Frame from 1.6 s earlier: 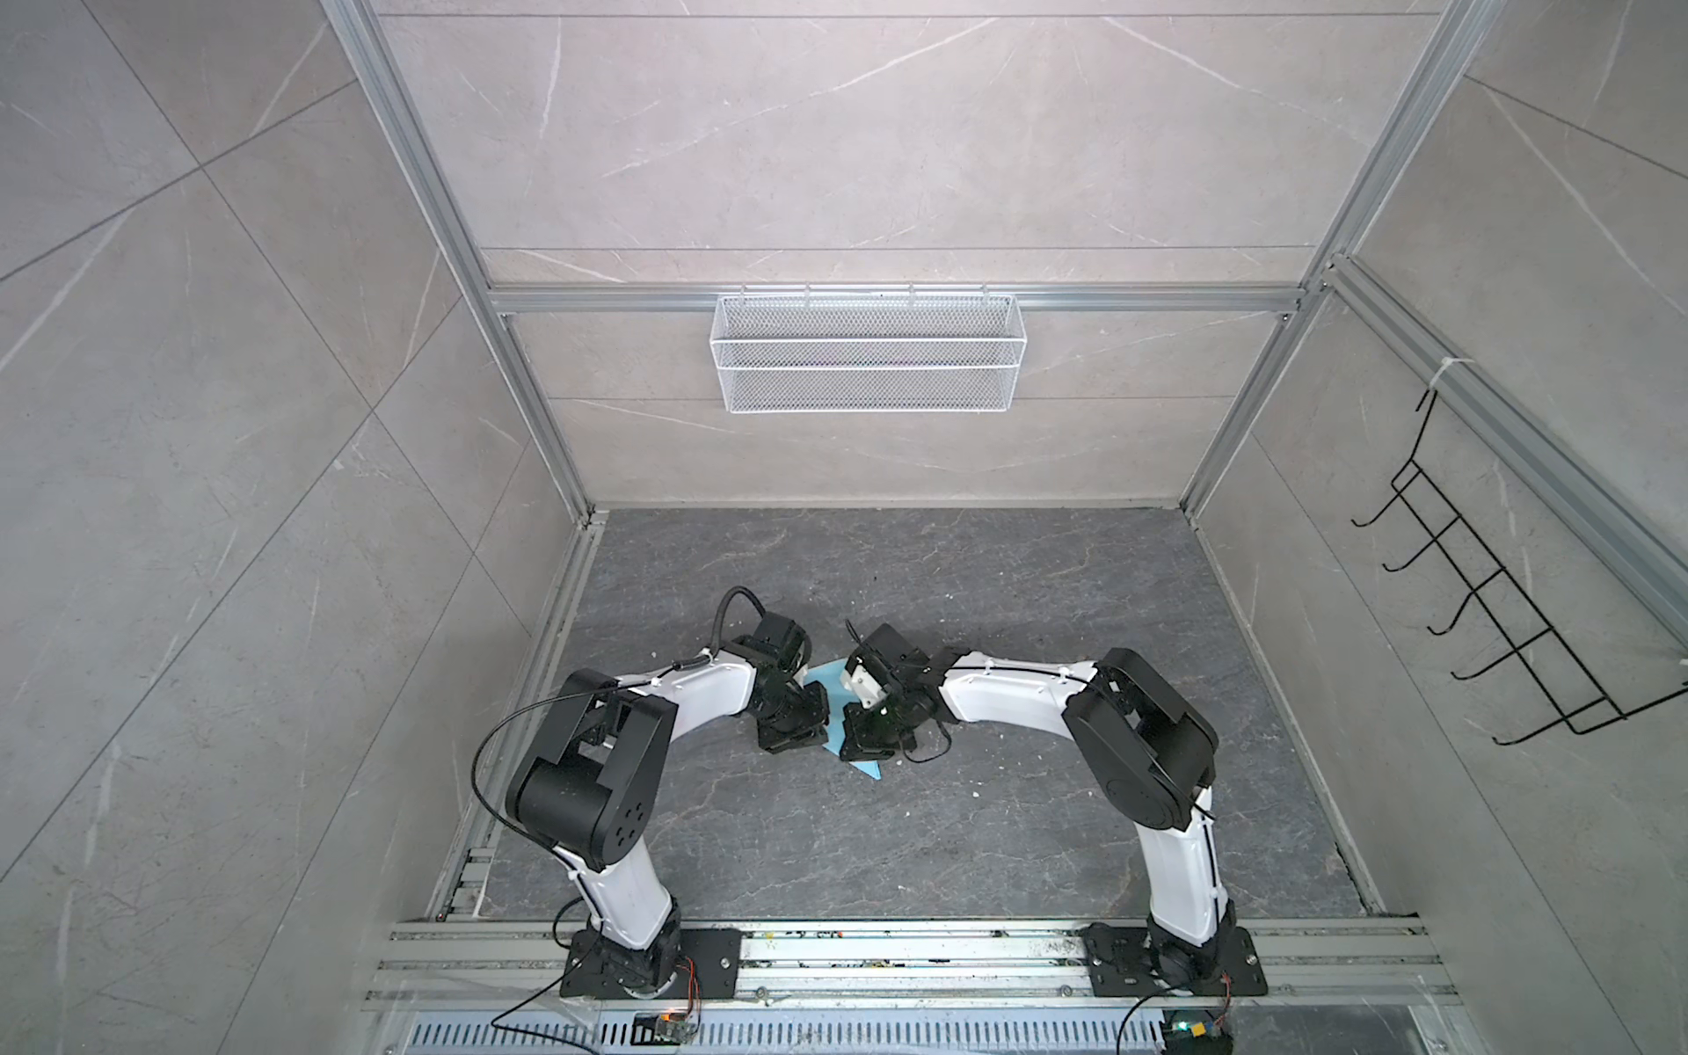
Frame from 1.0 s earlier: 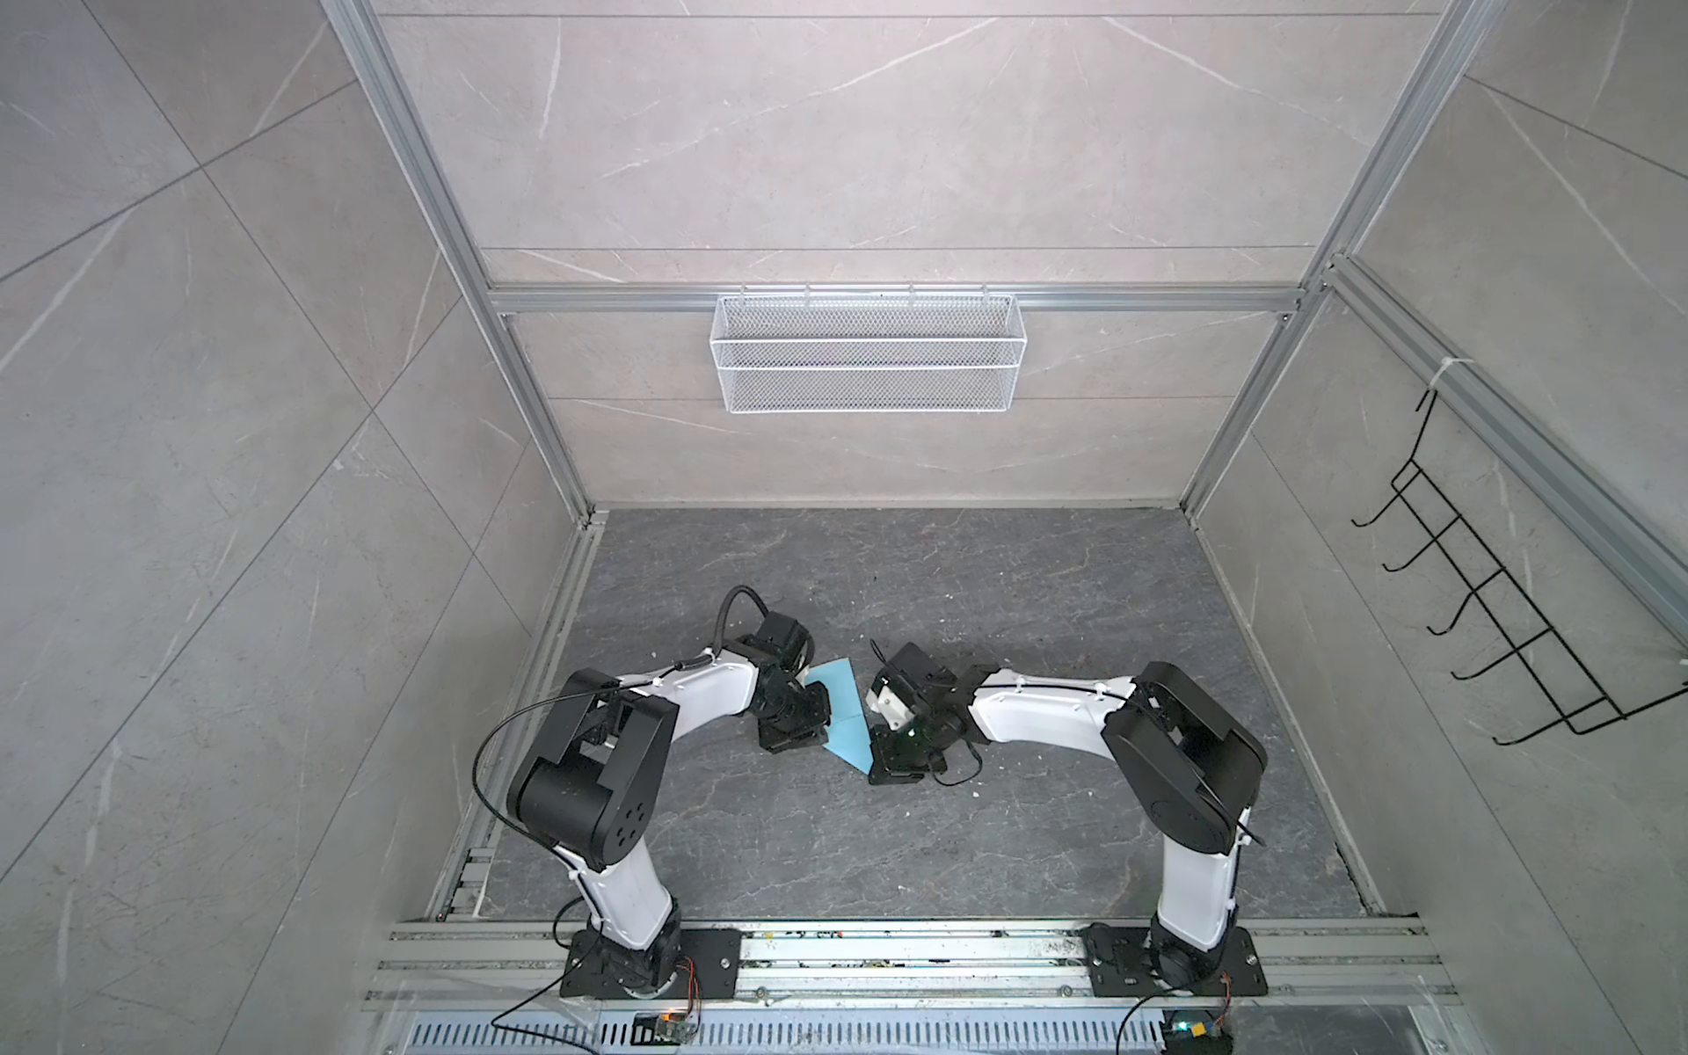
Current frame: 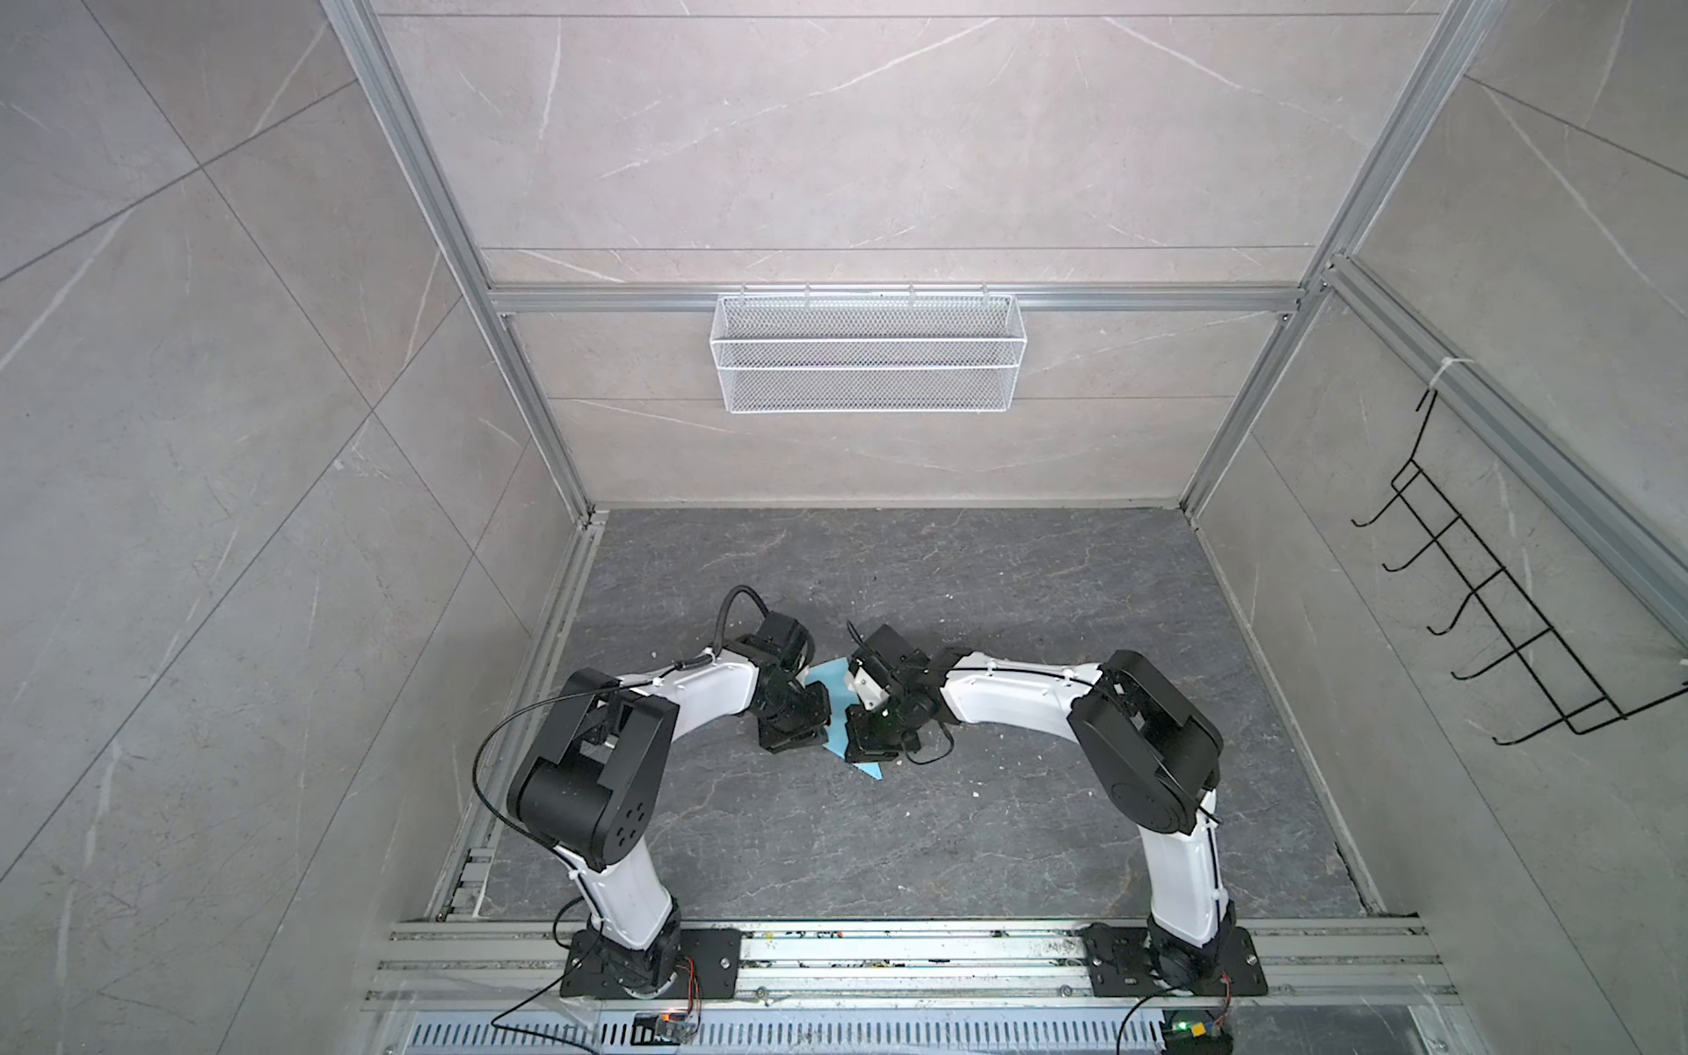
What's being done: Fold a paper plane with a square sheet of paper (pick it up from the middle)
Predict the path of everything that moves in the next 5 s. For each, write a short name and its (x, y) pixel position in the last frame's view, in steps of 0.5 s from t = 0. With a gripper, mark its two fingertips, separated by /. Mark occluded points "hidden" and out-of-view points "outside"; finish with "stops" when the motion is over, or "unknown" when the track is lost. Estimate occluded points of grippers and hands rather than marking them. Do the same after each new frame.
left gripper: (818, 738)/(820, 731) (819, 720)/(823, 712) (821, 702)/(825, 694) (823, 683)/(828, 675) (818, 709)/(823, 702) (823, 707)/(828, 702) stops
right gripper: (849, 762)/(847, 754) (856, 756)/(852, 748) (863, 750)/(857, 742) (870, 744)/(862, 736) (854, 728)/(847, 720) (854, 709)/(849, 702) (862, 707)/(857, 699) stops

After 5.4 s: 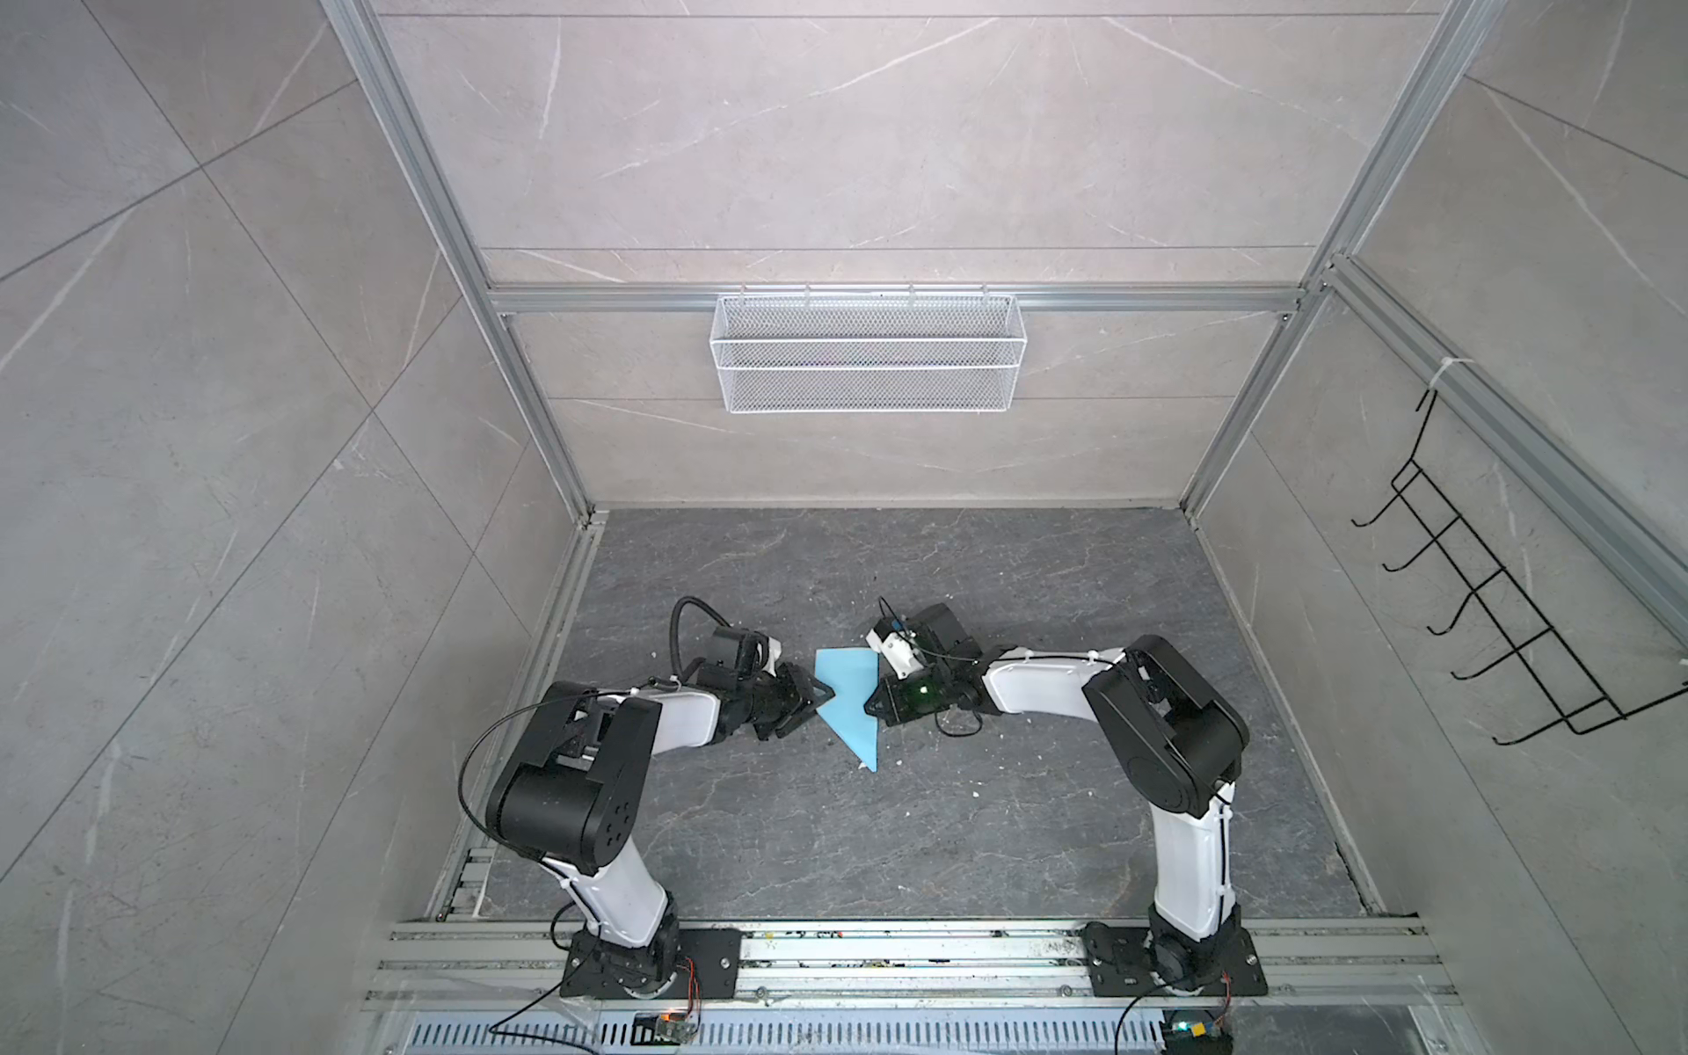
light blue folded paper: (847, 702) (847, 702) (847, 702) (851, 698) (839, 695) (822, 706) (816, 716) (814, 717) (810, 719) (803, 727) (801, 731)
left gripper: (831, 699)/(834, 691) (832, 696)/(834, 691) (835, 698)/(837, 693) (835, 701)/(837, 695) (819, 695)/(825, 688) (802, 712)/(810, 699) (795, 726)/(803, 711) (794, 727)/(802, 711) (791, 723)/(799, 707) (772, 712)/(784, 695) (766, 725)/(777, 711)
right gripper: (868, 712)/(862, 704) (868, 712)/(862, 704) (868, 712)/(862, 704) (876, 701)/(870, 693) (882, 706)/(876, 697) (860, 740)/(860, 730) (836, 755)/(843, 744) stops

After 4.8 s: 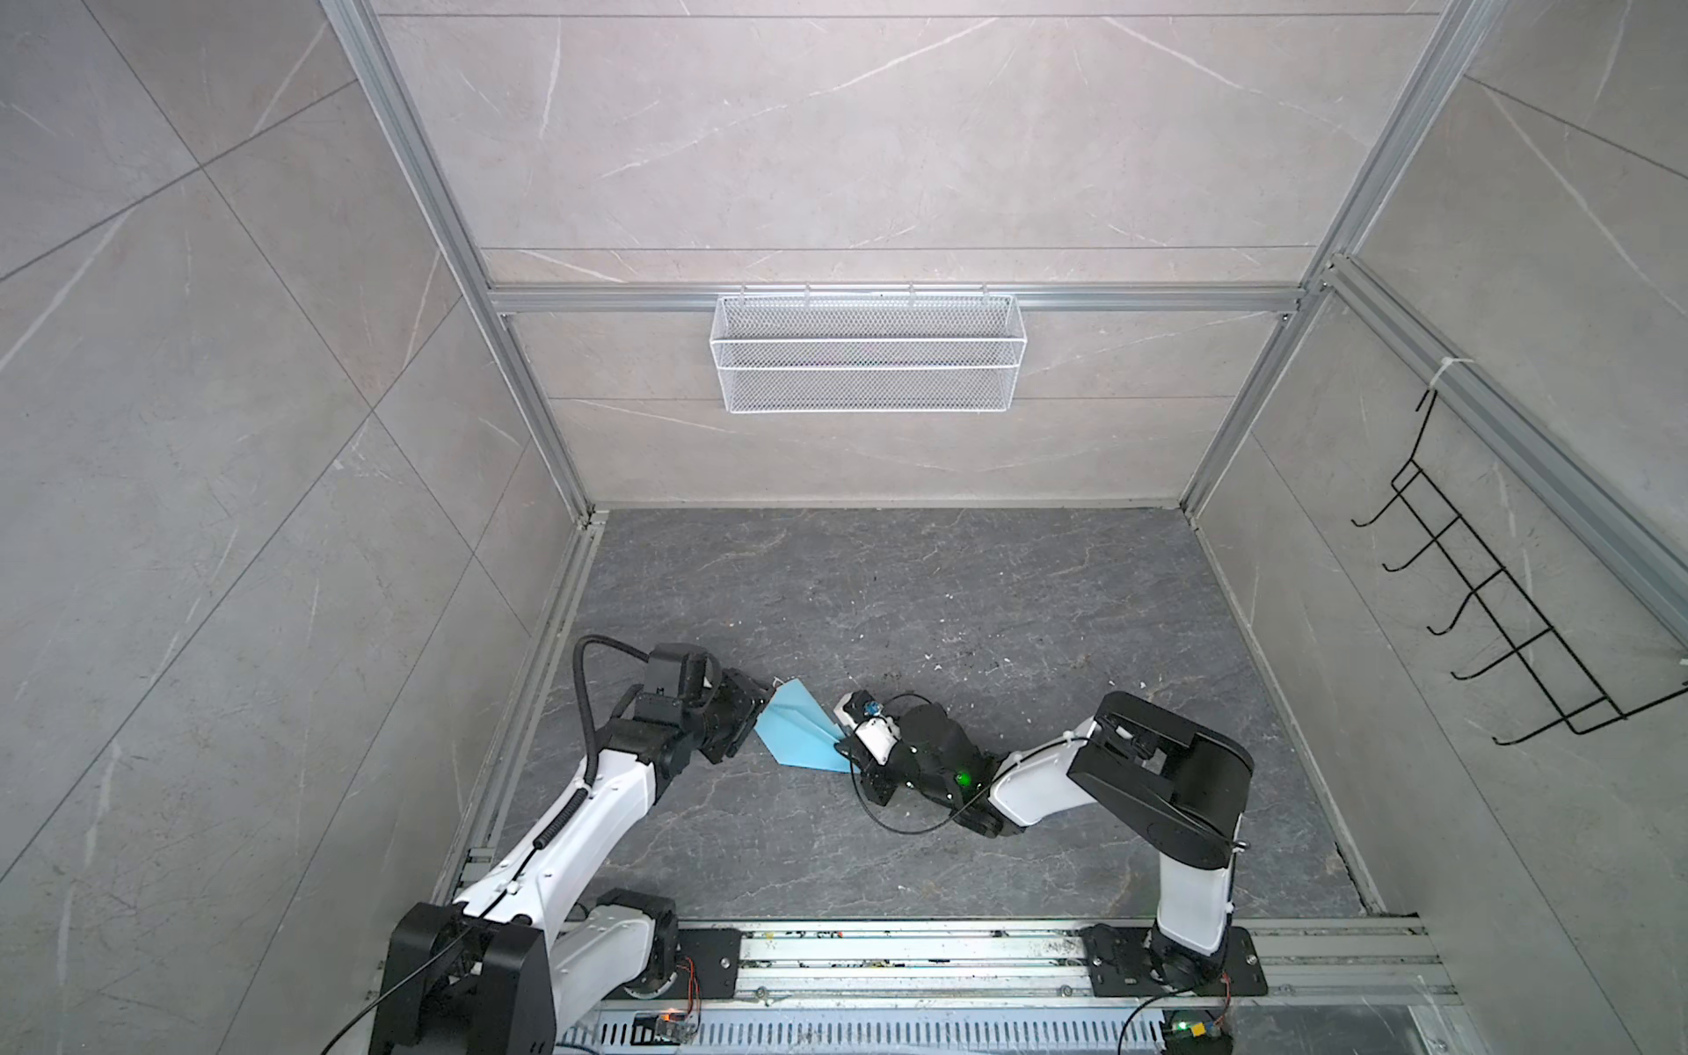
left gripper: (760, 707)/(773, 688) (775, 752)/(783, 744) (791, 757)/(797, 749) (794, 758)/(802, 750) (794, 760)/(802, 752) (794, 760)/(802, 752) (790, 762)/(798, 754) (783, 765)/(791, 757) (781, 775)/(789, 765) (782, 771)/(790, 761) (784, 762)/(792, 754)

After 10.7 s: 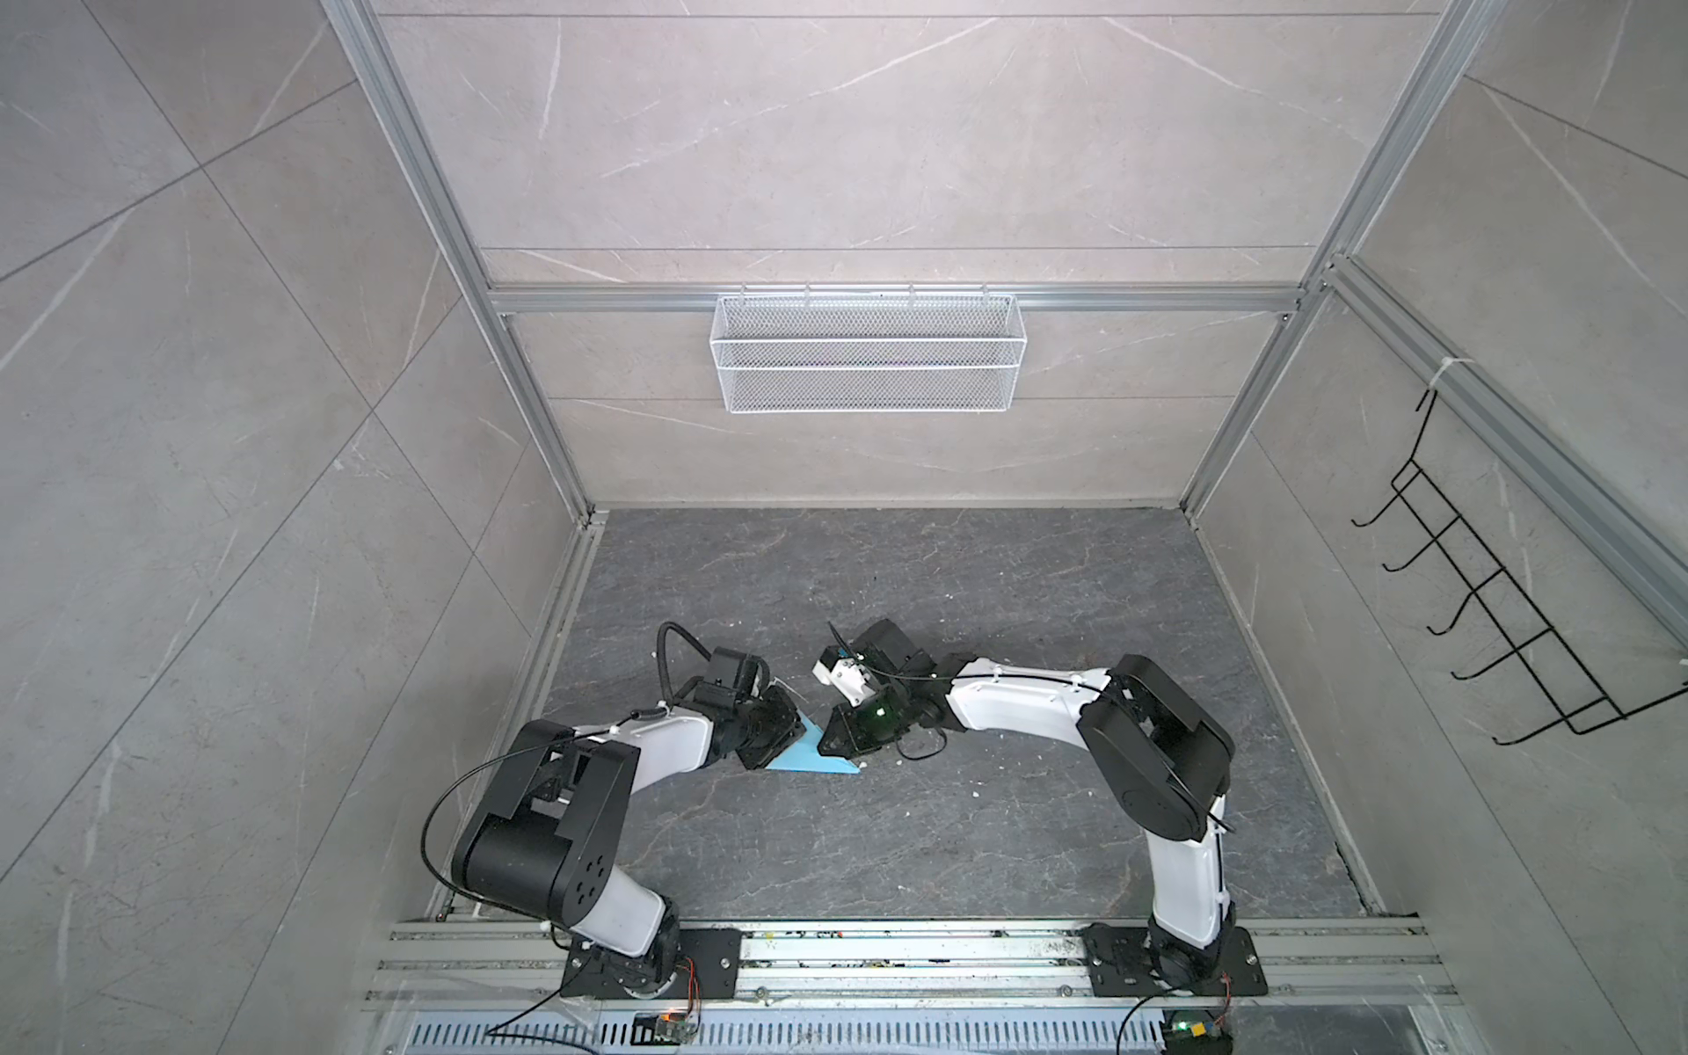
left gripper: (799, 736)/(805, 728) (799, 736)/(805, 728) (799, 736)/(805, 728) (799, 736)/(805, 728) (799, 736)/(805, 728) (800, 738)/(806, 730) (801, 742)/(809, 734) (794, 743)/(801, 735) (778, 740)/(783, 732) (754, 735)/(759, 727) (733, 729)/(739, 721)

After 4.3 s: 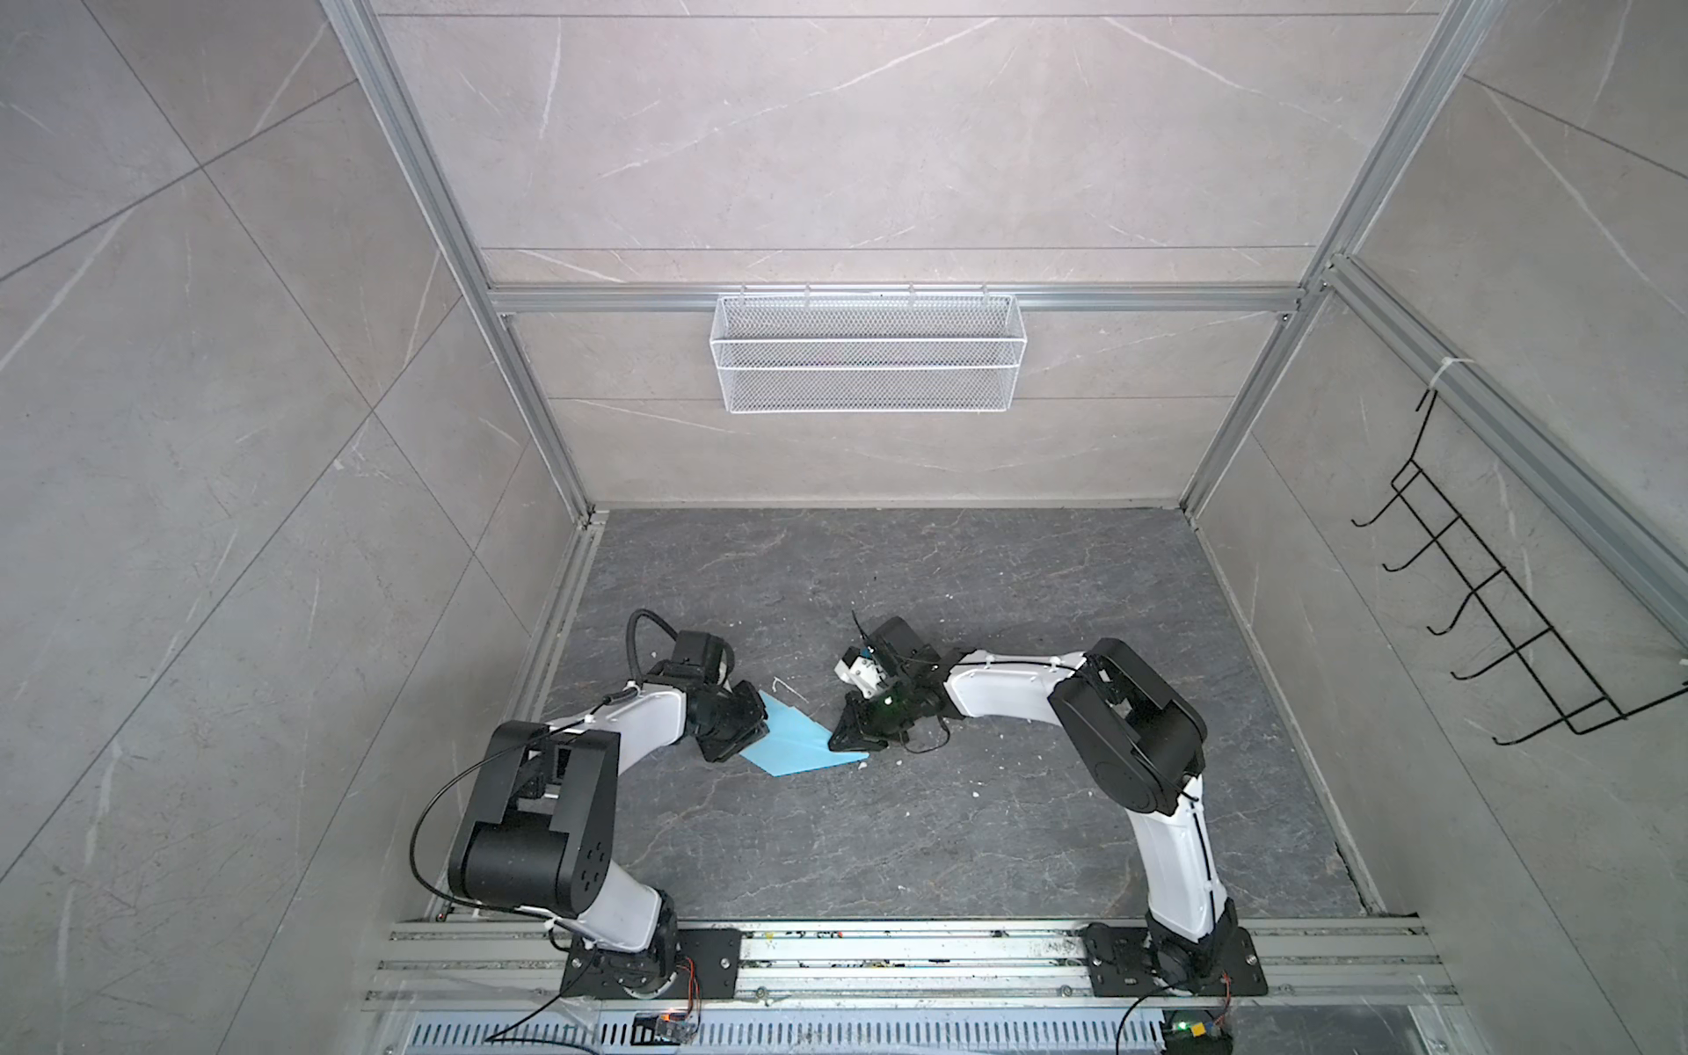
left gripper: (762, 736)/(768, 728) (741, 733)/(746, 725) (720, 723)/(728, 715) (778, 735)/(786, 727) (802, 744)/(810, 736) stops
right gripper: (828, 749)/(828, 741) (828, 749)/(828, 741) (828, 749)/(828, 741) (828, 749)/(828, 741) (832, 749)/(832, 741) (839, 749)/(838, 741) (846, 749)/(844, 741) (851, 751)/(848, 744) stops

